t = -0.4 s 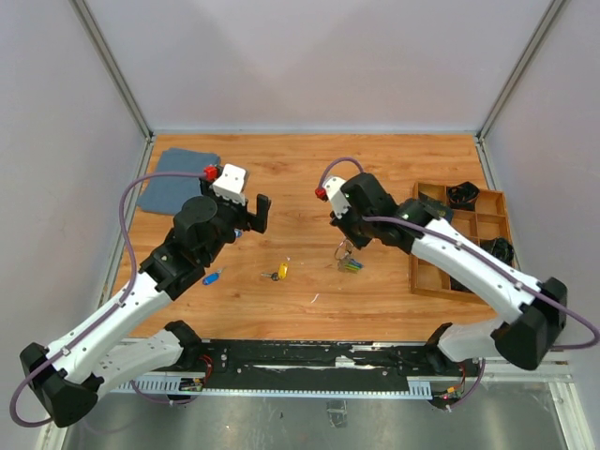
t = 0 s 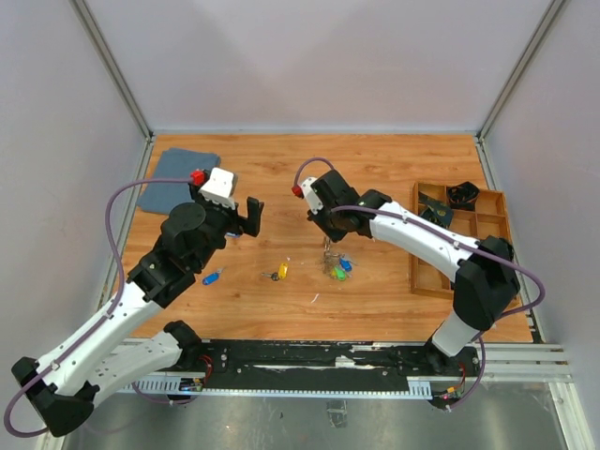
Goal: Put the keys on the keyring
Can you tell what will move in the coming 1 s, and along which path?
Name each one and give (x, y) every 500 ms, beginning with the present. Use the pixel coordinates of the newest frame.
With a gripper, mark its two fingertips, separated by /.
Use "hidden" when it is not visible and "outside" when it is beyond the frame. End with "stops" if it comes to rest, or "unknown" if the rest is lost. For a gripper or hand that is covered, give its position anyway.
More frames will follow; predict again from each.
robot's left gripper: (227, 189)/(262, 201) (219, 190)/(254, 198) (194, 201)/(225, 198)
robot's right gripper: (329, 233)/(331, 232) (323, 220)/(340, 210) (371, 209)/(404, 204)

